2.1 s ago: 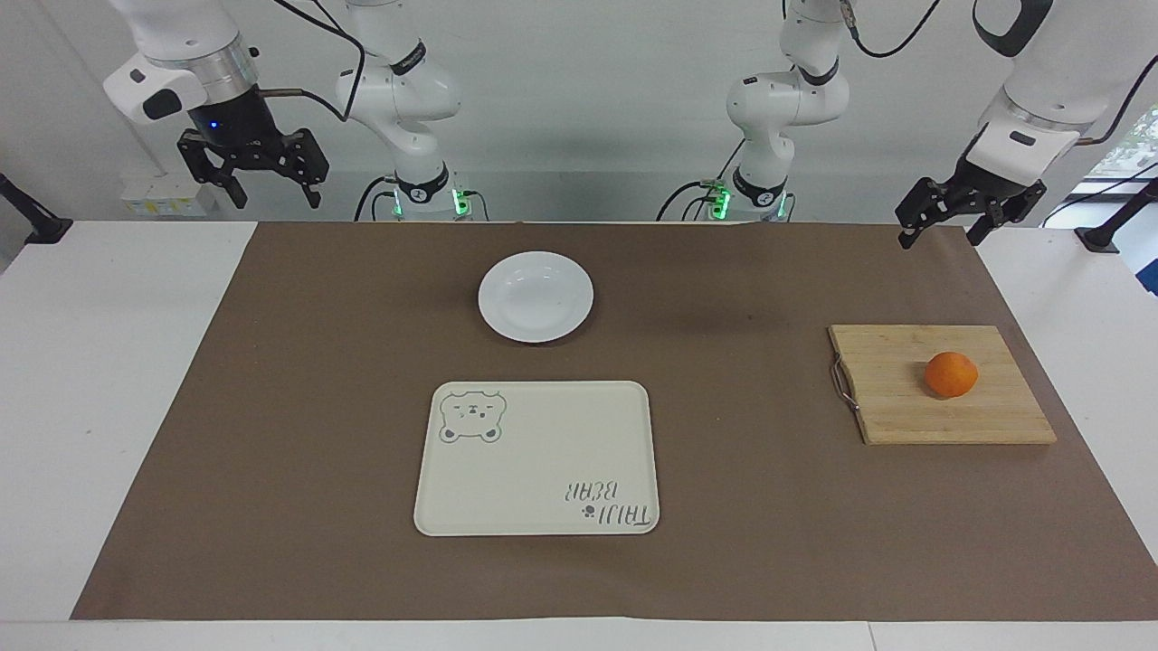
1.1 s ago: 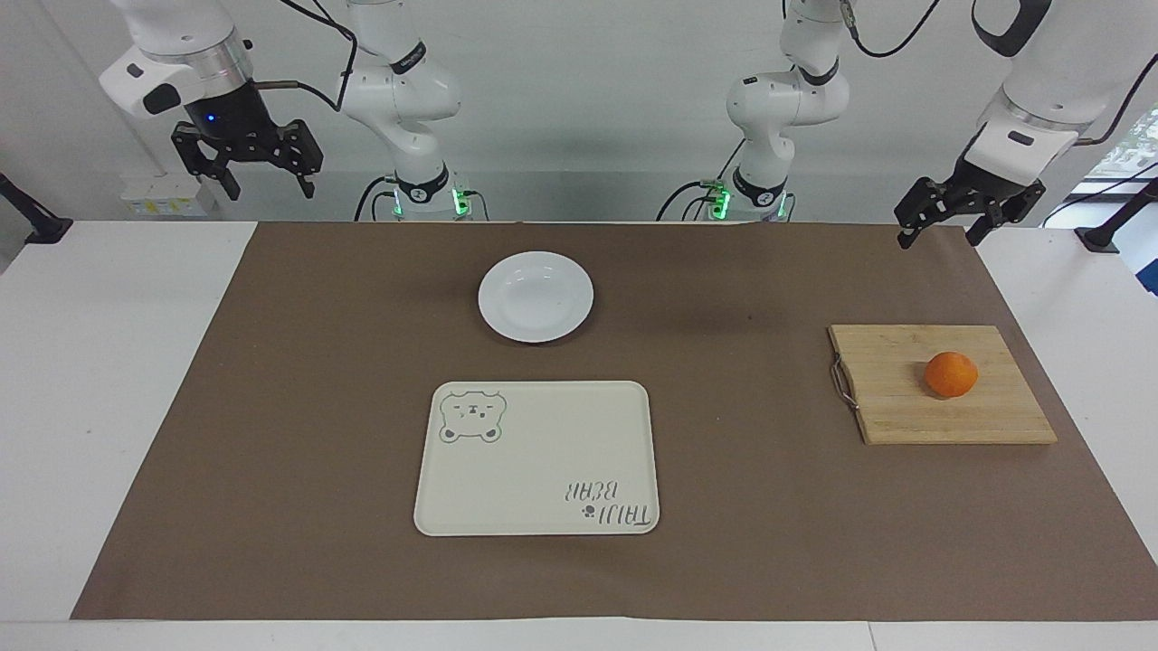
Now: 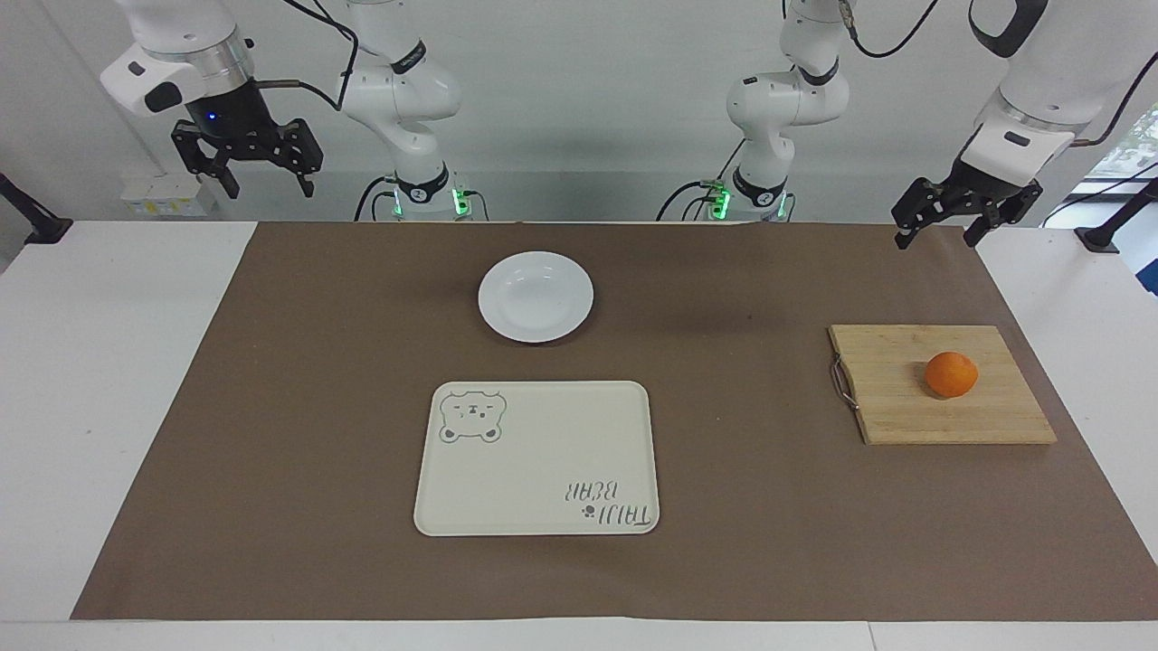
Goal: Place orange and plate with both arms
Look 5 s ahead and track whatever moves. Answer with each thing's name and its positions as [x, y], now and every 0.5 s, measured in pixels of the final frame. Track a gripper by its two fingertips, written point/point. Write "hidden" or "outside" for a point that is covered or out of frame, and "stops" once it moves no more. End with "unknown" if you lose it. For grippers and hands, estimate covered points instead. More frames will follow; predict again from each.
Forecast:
orange: [952, 374] [952, 374] [952, 374] [952, 374] [952, 374] [952, 374] [952, 374] [943, 371] [849, 361] [705, 337] [615, 313]
robot's left gripper: [906, 243]/[969, 240] [906, 249]/[970, 245] [925, 266]/[987, 263] [947, 302]/[1005, 299] [946, 334]/[998, 331] [941, 370]/[990, 367] [926, 377]/[973, 374] [934, 379]/[973, 377] [838, 363]/[882, 365] [678, 337]/[719, 344] [564, 305]/[602, 314]

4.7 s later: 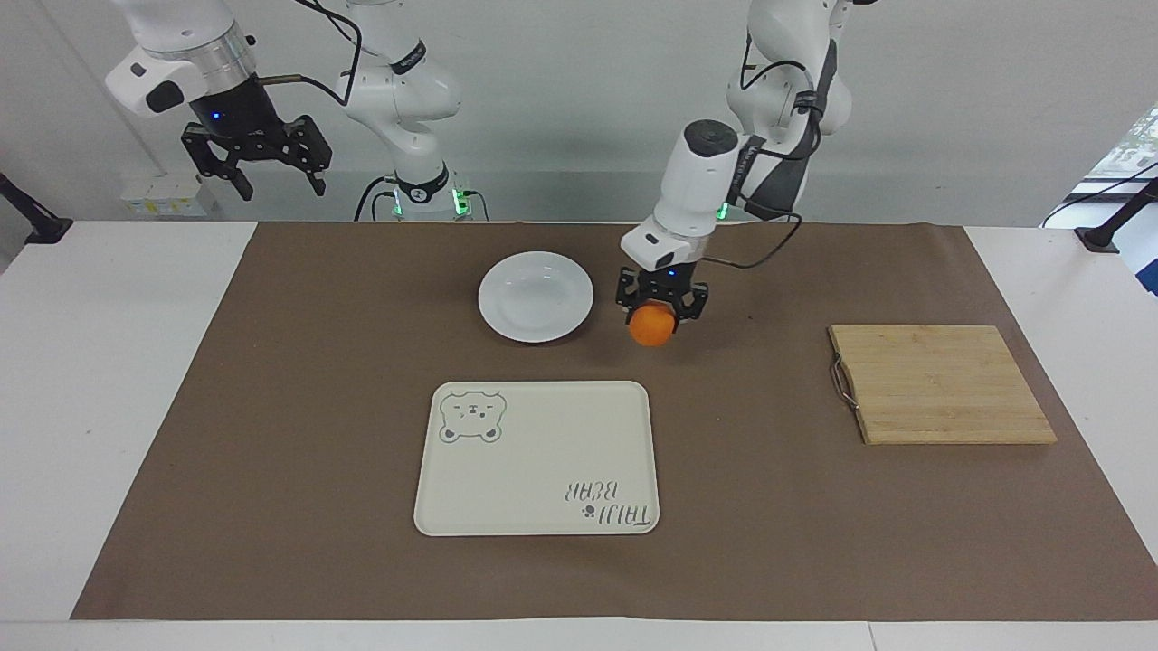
orange: [651, 324] [592, 307] [554, 300] [554, 290] [556, 281] stops
robot's left gripper: [626, 323]/[666, 330] [546, 300]/[584, 310] [533, 297]/[569, 307] [523, 292]/[568, 305] [547, 289]/[594, 299] [651, 307]/[703, 312] [800, 305]/[859, 308] [912, 249]/[981, 250] [906, 273]/[974, 276] [881, 278]/[944, 279] [879, 274]/[942, 275]
robot's right gripper: [251, 194]/[319, 190] [251, 194]/[319, 190] [251, 194]/[319, 190] [251, 194]/[319, 190] [251, 194]/[319, 190] [251, 194]/[319, 190] [251, 194]/[319, 190] [251, 194]/[318, 190] [263, 222]/[330, 217] [371, 288]/[424, 275] [430, 301]/[470, 284]

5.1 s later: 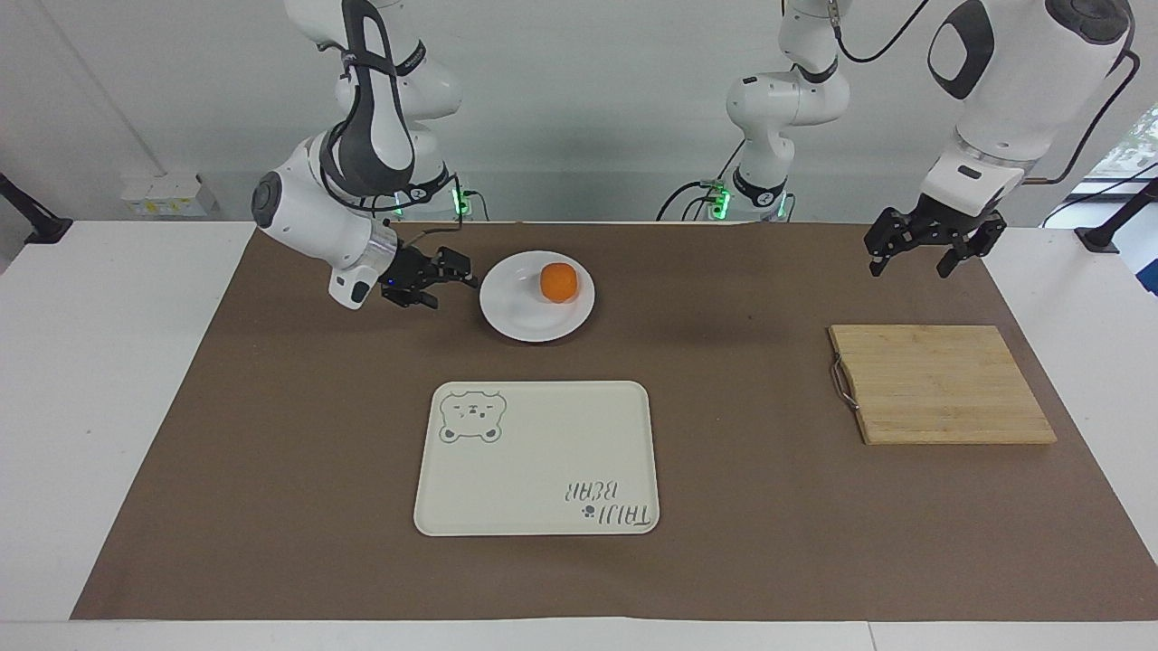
orange: [559, 282] [559, 282] [559, 282] [560, 282] [566, 287] [571, 293] [581, 306] [575, 367] [577, 428] stops
white plate: [537, 297] [537, 297] [538, 296] [539, 295] [540, 296] [546, 300] [551, 315] [541, 372] [543, 431] stops
robot's right gripper: [437, 303]/[475, 285] [458, 312]/[489, 291] [474, 305]/[502, 285] [486, 300]/[501, 291] [495, 294]/[498, 293] [499, 300]/[501, 299] [502, 311]/[504, 310] [488, 361]/[489, 361] [490, 419]/[492, 419] stops

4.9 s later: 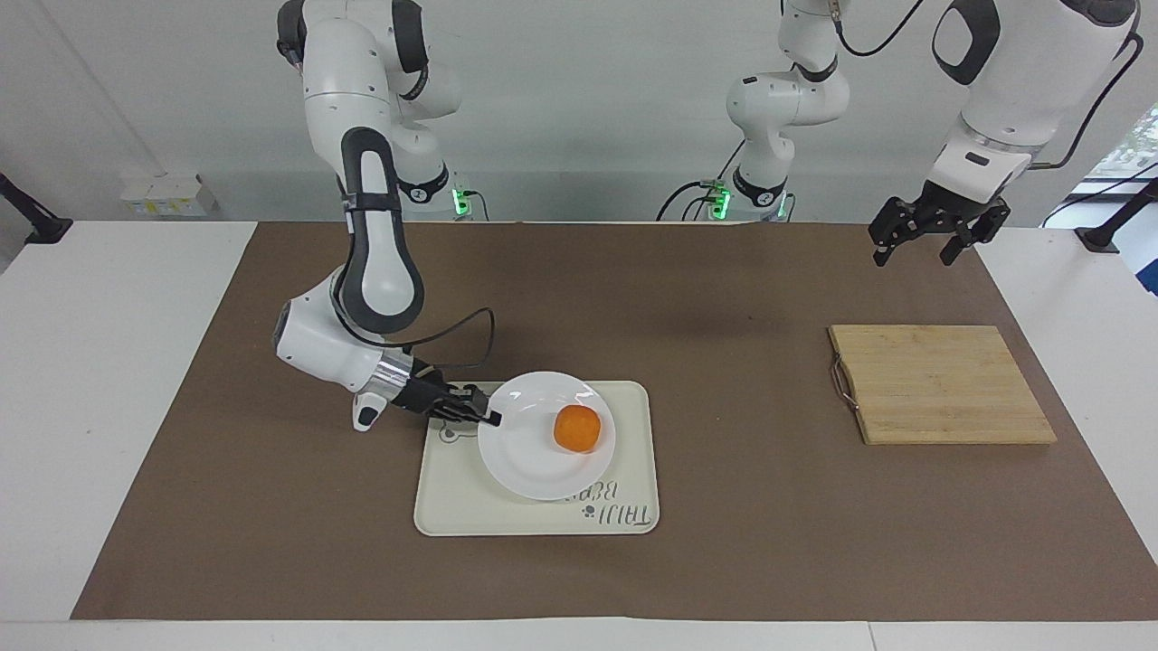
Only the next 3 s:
robot's right gripper: [492, 423]/[497, 421] [424, 430]/[463, 418] [365, 395]/[419, 391] [304, 301]/[361, 305] [250, 228]/[312, 231] [233, 195]/[301, 197] [249, 195]/[316, 196]

